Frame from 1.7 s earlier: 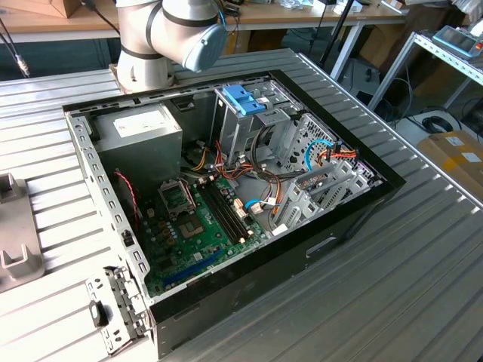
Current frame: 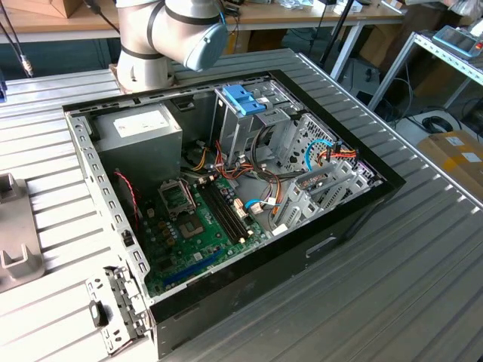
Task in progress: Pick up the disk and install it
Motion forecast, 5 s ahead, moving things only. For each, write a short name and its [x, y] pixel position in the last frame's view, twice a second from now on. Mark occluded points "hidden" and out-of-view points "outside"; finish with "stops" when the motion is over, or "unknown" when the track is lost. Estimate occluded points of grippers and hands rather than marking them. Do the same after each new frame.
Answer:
hard disk in blue caddy: [2, 87] [4, 84] [5, 80] [6, 77] [7, 73] [8, 70] [9, 67] [10, 63] [12, 60] [13, 58] [14, 56]

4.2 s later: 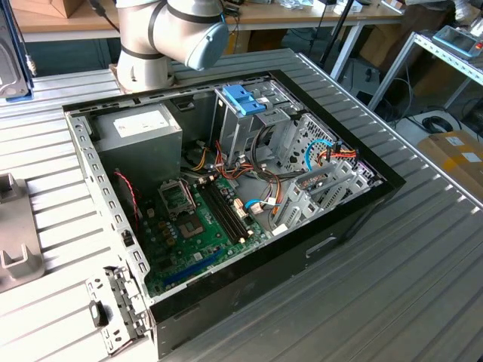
hard disk in blue caddy: [12, 59] [13, 57] [14, 56] [15, 54] [17, 53] [19, 52] [20, 52] [22, 51] [24, 50] stops

